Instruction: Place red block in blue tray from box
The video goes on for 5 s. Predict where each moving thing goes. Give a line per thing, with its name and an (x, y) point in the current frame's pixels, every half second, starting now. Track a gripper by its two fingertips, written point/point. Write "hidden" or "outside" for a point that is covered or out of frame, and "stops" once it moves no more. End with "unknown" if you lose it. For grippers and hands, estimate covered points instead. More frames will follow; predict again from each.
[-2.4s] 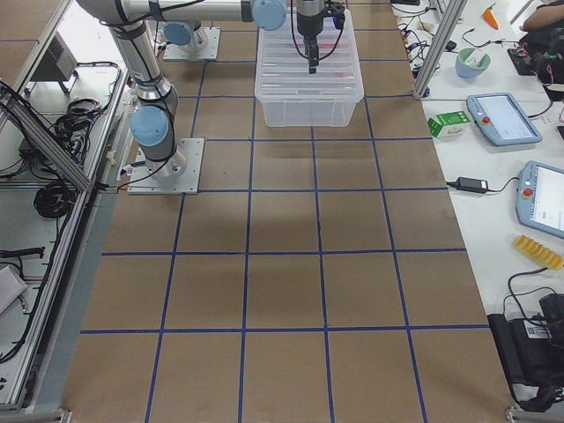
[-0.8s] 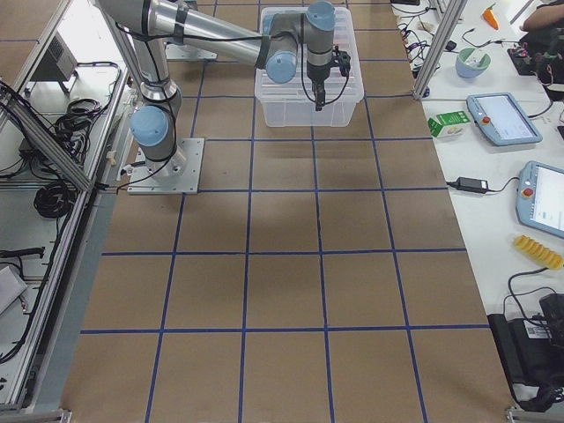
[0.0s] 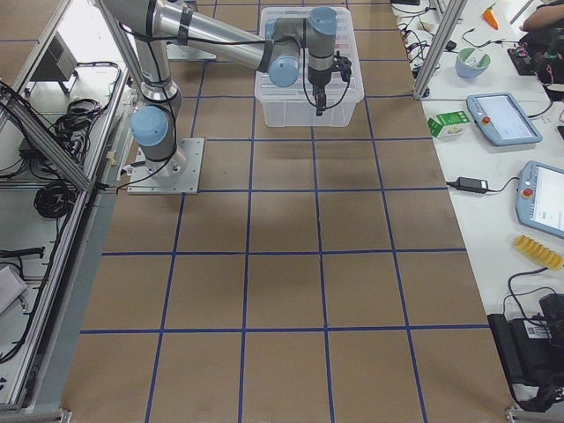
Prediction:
clear plastic box lid: (309, 54) (310, 62) (311, 71) (311, 77) stops
robot's left gripper: outside outside outside outside outside outside outside outside/(292, 1) (287, 1)/(293, 12) (280, 14)/(293, 23) (278, 22)/(294, 30)
robot's right gripper: (316, 100)/(319, 117) (316, 108)/(320, 124) (319, 119)/(323, 135) (320, 128)/(323, 144) (320, 132)/(323, 150) (321, 131)/(324, 148) (326, 98)/(330, 117) (314, 60)/(316, 79) (308, 50)/(311, 68) stops

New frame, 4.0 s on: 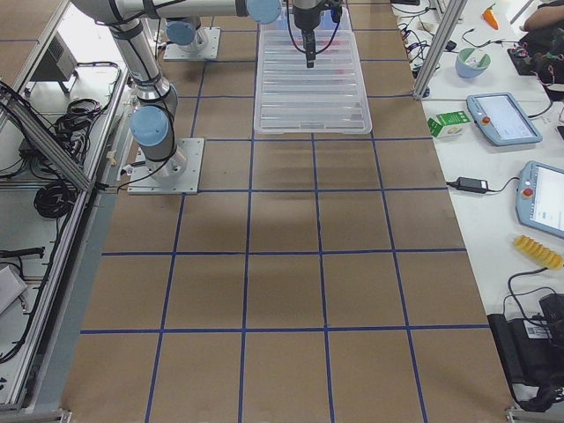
robot's left gripper: (286, 2)/(293, 13) (280, 14)/(293, 24) (278, 22)/(294, 31) (278, 30)/(295, 36) (278, 36)/(295, 42) (280, 39)/(297, 44) (280, 42)/(297, 47) (280, 45)/(297, 50) stops

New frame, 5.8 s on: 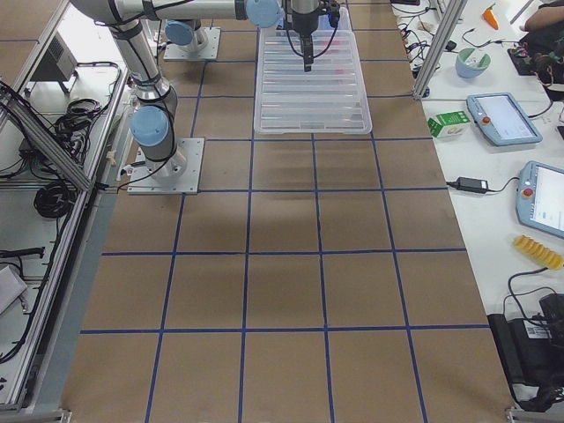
robot's left gripper: (282, 47)/(298, 51) (287, 50)/(295, 52) (291, 47)/(298, 49) (290, 48)/(297, 51) (291, 49)/(296, 51) (292, 47)/(297, 49) (294, 41)/(299, 42) (296, 22)/(301, 24) outside/(303, 2) outside (300, 7)/(303, 10)
robot's right gripper: (305, 55)/(308, 72) (305, 55)/(308, 72) (305, 55)/(308, 72) (305, 55)/(308, 72) (305, 55)/(308, 72) (305, 55)/(308, 72) (305, 55)/(308, 72) (305, 54)/(308, 72) (307, 58)/(311, 76) (315, 101)/(319, 122) (309, 138)/(313, 160)

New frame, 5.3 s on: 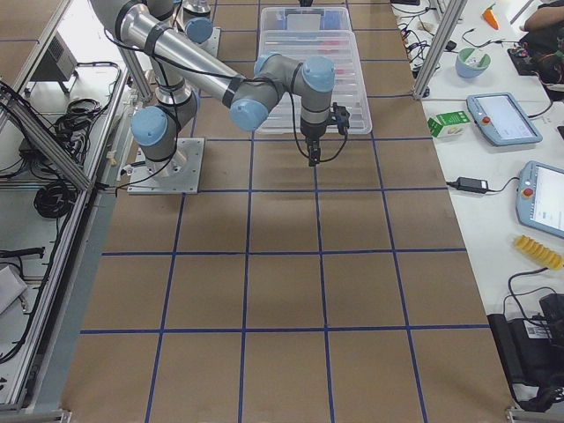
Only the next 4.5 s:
clear plastic box lid: (312, 81) (312, 75) (311, 69) (311, 63) (311, 58) (310, 53) stops
robot's left gripper: (301, 16)/(303, 19) (301, 20)/(303, 24) (302, 1)/(307, 10) outside outside outside/(297, 0) outside outside stops
robot's right gripper: (311, 146)/(314, 168) (313, 137)/(316, 158) (313, 123)/(317, 143) (312, 111)/(316, 130) (312, 104)/(316, 122) (318, 81)/(323, 99) (306, 49)/(311, 67) stops

